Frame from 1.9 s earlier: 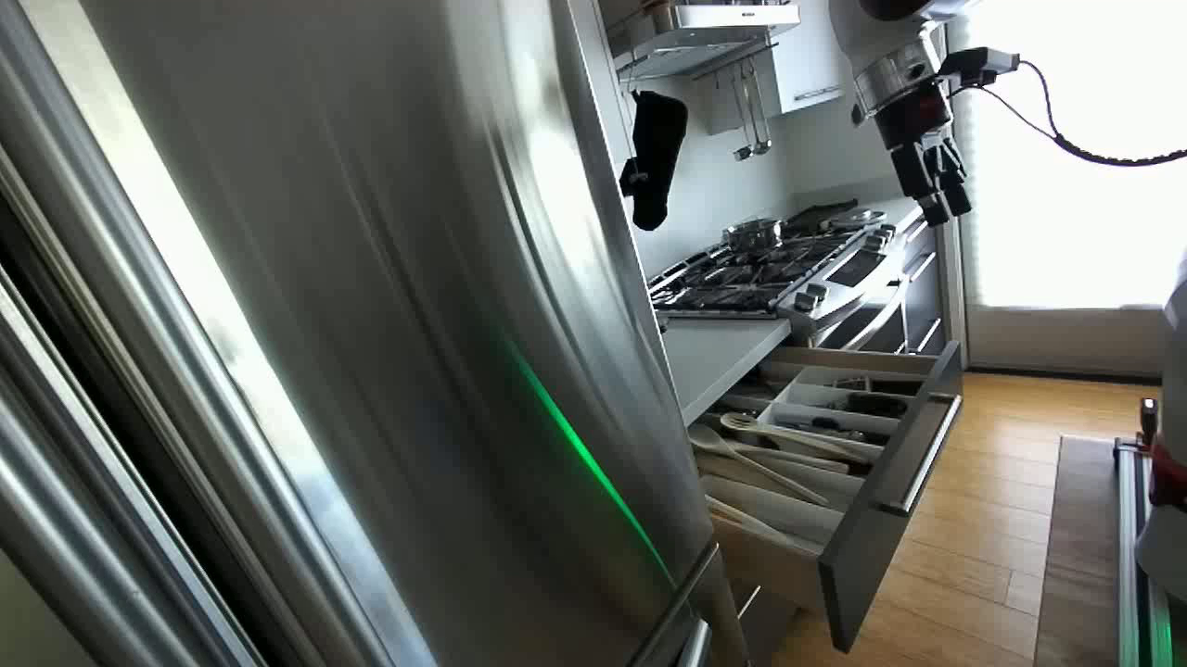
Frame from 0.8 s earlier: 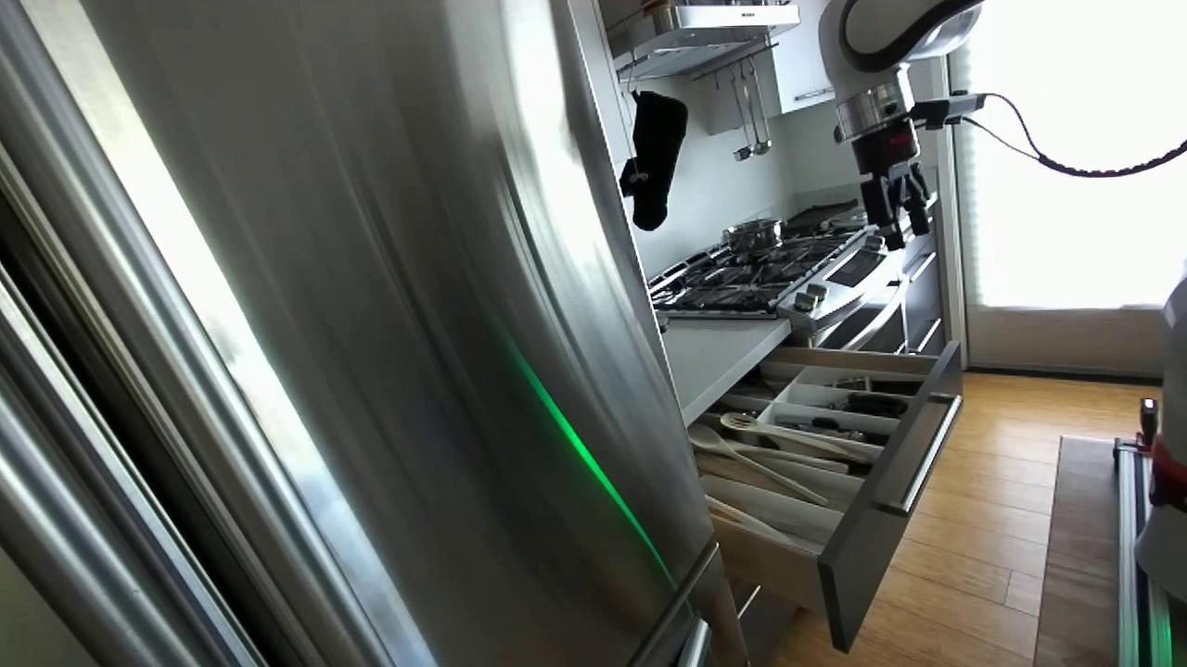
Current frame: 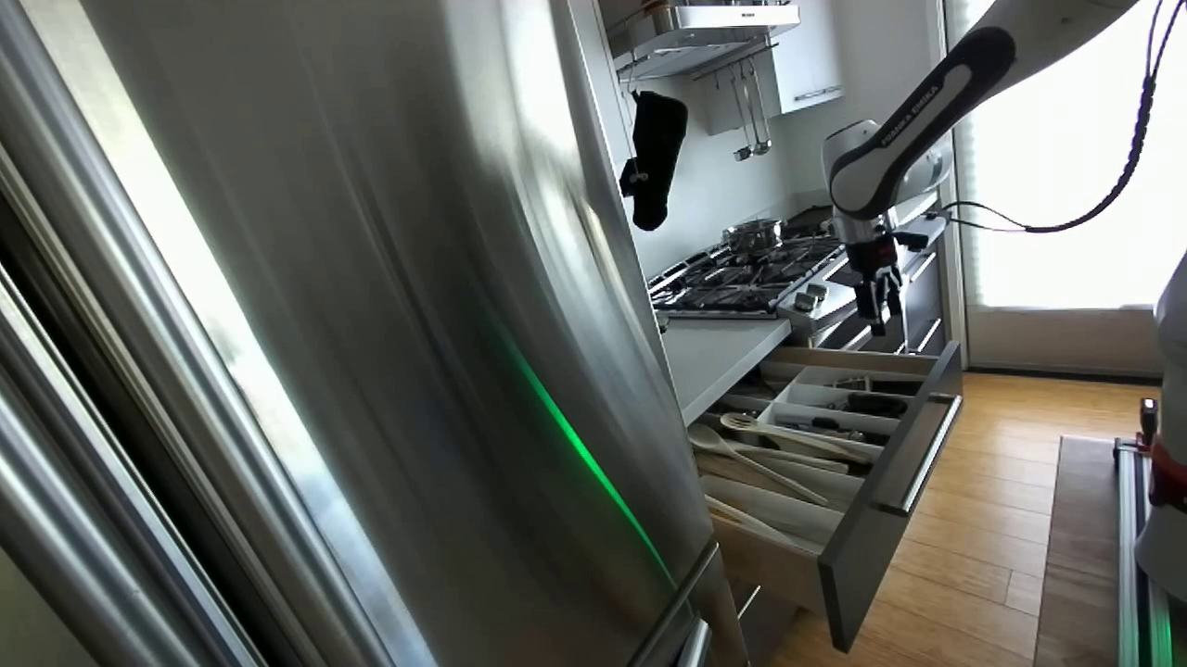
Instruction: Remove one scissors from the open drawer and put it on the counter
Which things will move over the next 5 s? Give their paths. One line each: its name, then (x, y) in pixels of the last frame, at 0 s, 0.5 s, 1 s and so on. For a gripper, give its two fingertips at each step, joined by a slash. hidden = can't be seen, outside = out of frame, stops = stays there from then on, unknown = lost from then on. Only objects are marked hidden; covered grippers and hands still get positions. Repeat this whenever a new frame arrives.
black-handled scissors: (861, 402) (861, 402) (861, 402) (861, 402) (861, 402) (861, 402) (861, 402) (861, 402) (857, 398) (846, 385) (839, 372)
gripper: (895, 313)/(880, 333) (890, 346)/(876, 368) (893, 355)/(878, 377) (891, 359)/(876, 383) (879, 373)/(866, 392) (870, 387)/(857, 406) (871, 399)/(860, 415) (868, 400)/(860, 412) (867, 395)/(859, 407) (859, 375)/(851, 387) (849, 360)/(840, 371)

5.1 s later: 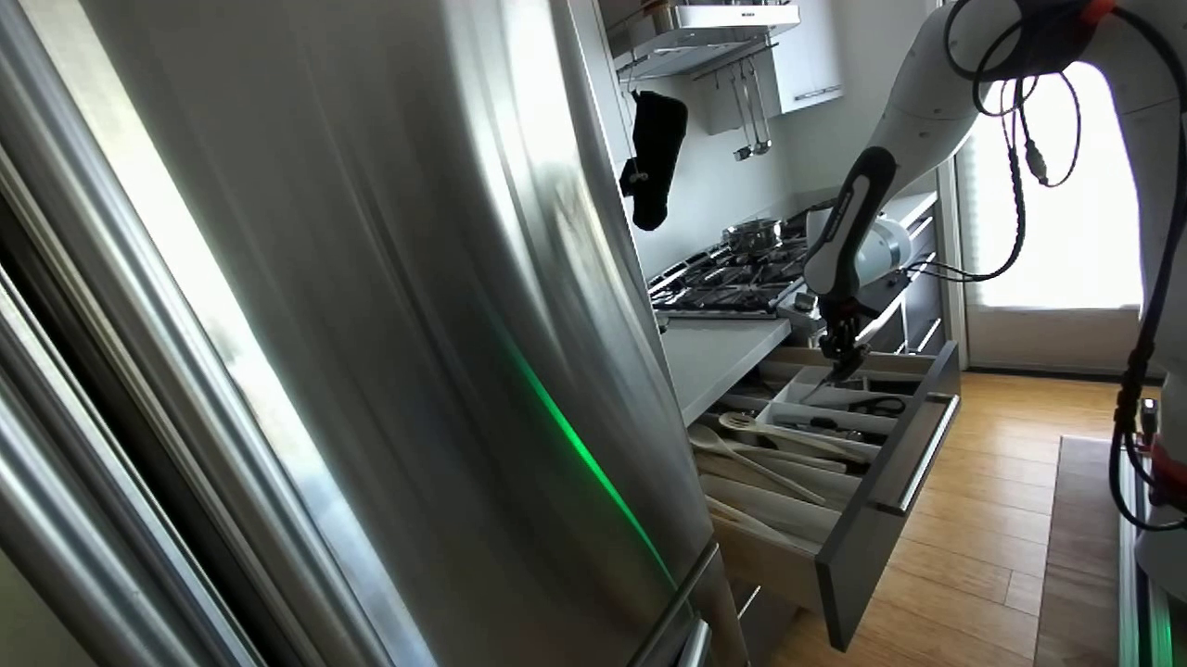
black-handled scissors: (838, 371) (836, 364) (837, 357) (859, 391) (867, 400) (868, 400) (868, 400) (869, 400) (870, 399) (868, 389) (866, 376)
gripper: (848, 359)/(839, 369) (845, 348)/(836, 358) (844, 339)/(834, 348) (842, 326)/(832, 334) (853, 332)/(843, 340) (870, 358)/(853, 371) (877, 382)/(865, 393) (881, 386)/(872, 396) (882, 393)/(880, 396) (878, 387)/(876, 389) (872, 367)/(870, 369)

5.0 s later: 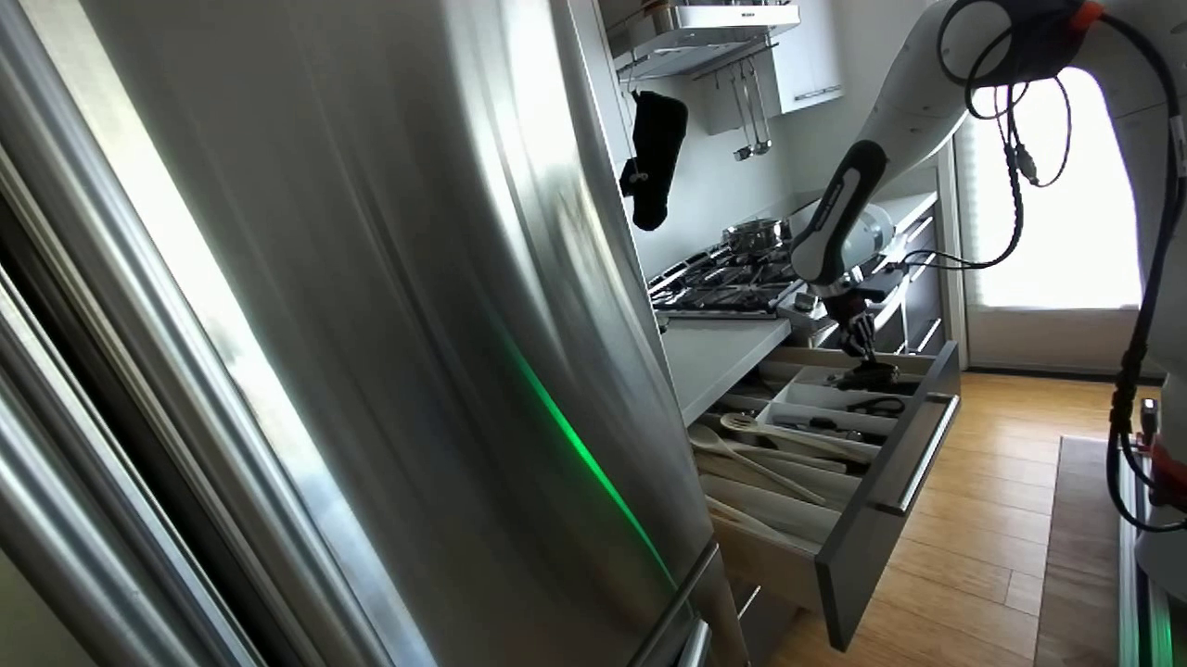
black-handled scissors: (866, 376) (860, 351) (859, 343) (826, 334) (771, 333) (722, 336) (696, 346) (684, 358) stops
gripper: (872, 367)/(870, 369) (862, 347)/(862, 348) (858, 336)/(858, 337) (836, 328)/(835, 330) (780, 325)/(778, 326) (737, 332)/(734, 333) (711, 345)/(708, 345) (701, 353)/(697, 353) (704, 346)/(687, 348) (719, 333)/(692, 338) (753, 311)/(724, 323)

